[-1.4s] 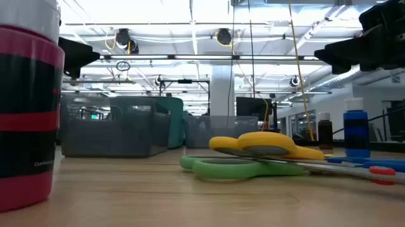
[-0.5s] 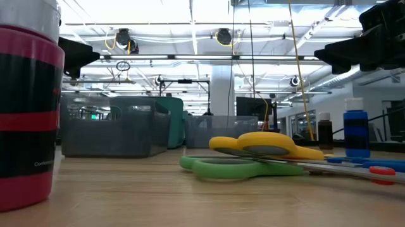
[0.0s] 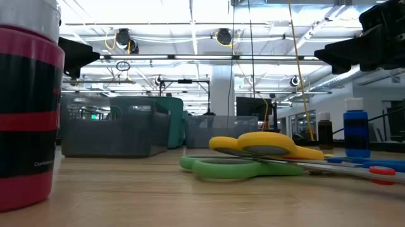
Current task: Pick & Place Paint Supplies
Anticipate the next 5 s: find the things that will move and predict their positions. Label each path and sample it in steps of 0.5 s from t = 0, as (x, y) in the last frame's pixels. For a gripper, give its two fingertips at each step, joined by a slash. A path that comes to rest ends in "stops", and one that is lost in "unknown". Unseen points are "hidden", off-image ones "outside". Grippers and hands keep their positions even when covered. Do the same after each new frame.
robot's left gripper: (98, 55)/(91, 50) (98, 55)/(91, 50) (98, 55)/(91, 50) (98, 55)/(91, 50) (98, 55)/(91, 49) (99, 43)/(91, 33) (93, 21)/outside outside outside outside outside

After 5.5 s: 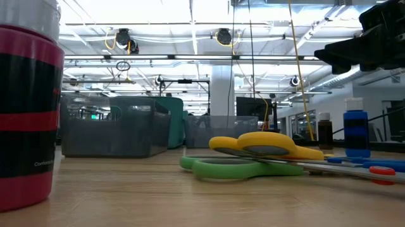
yellow paint bottle: hidden hidden hidden hidden hidden hidden hidden hidden hidden (87, 59) (104, 65)
robot's left gripper: outside outside outside outside outside outside outside outside outside (77, 44)/(74, 35) (122, 47)/(124, 41)

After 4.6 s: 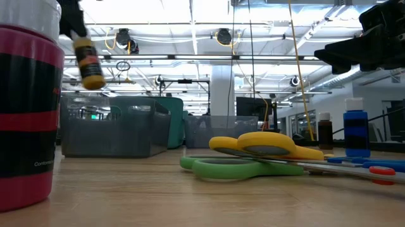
yellow paint bottle: (87, 59) (108, 67) (129, 75) (149, 83) hidden hidden hidden hidden hidden hidden hidden
robot's left gripper: (87, 46)/(86, 38) (131, 39)/(133, 34) (154, 30)/(159, 27) (147, 74)/(151, 73) (145, 98)/(149, 97) (143, 110)/(147, 110) (141, 118)/(145, 117) (142, 117)/(149, 116) (143, 115)/(151, 114) (146, 111)/(155, 111) (157, 111)/(163, 111)

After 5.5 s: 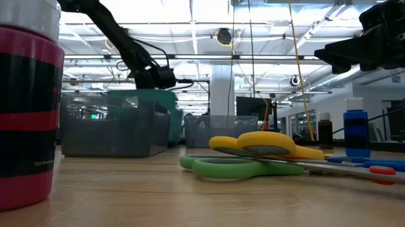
yellow paint bottle: hidden hidden hidden hidden hidden (156, 48) (146, 31) (146, 21) (146, 13) (153, 9) (166, 3)
teal plastic caddy: (144, 117) (132, 125) stops
dark gray translucent bin: (115, 127) (106, 126) stops
robot's left gripper: (151, 135)/(154, 139) (152, 138)/(155, 141) (155, 139)/(156, 141) (156, 135)/(157, 136) (168, 82)/(170, 80) (164, 47)/(162, 42) (145, 20)/(141, 14) (146, 11)/(140, 3) (146, 2)/outside outside outside
robot's right gripper: (327, 60)/(318, 64) (327, 60)/(318, 64) (327, 60)/(318, 64) (327, 60)/(318, 64) (327, 60)/(318, 64) (327, 60)/(318, 64) (320, 54)/(314, 54) outside outside outside/(248, 5) (177, 3)/(186, 19)

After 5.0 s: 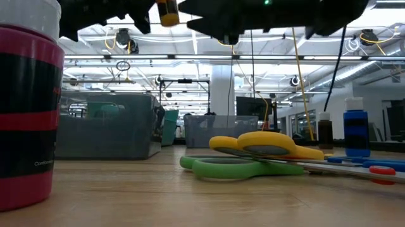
yellow paint bottle: (166, 3) (184, 6) (187, 13) (187, 27) (187, 29) (186, 30) (186, 21) (165, 44) hidden hidden hidden
robot's left gripper: outside outside (188, 6)/outside (181, 22)/(171, 8) (189, 29)/(179, 19) (186, 21)/(178, 11) (186, 13)/(182, 8) (164, 29)/(164, 27) (143, 85)/(146, 83) (142, 113)/(145, 112) (140, 117)/(144, 117)
robot's right gripper: (177, 3)/(186, 19) (172, 15)/(180, 26) (174, 19)/(178, 24) (176, 42)/(180, 47) (176, 45)/(180, 50) (176, 45)/(180, 49) (176, 43)/(180, 49) (196, 28)/(203, 44) (217, 14)/(221, 32) stops

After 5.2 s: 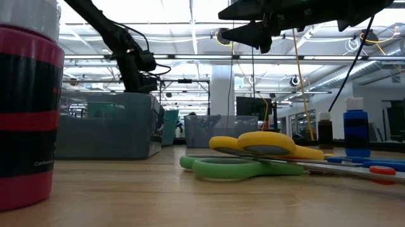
robot's left gripper: (142, 117)/(145, 117) (140, 119)/(144, 119) (136, 122)/(140, 123) (136, 115)/(140, 115) (118, 94)/(124, 94) (81, 102)/(89, 102) (76, 109)/(83, 110) (80, 109)/(87, 109) (82, 108)/(87, 108) (94, 65)/(98, 60) outside

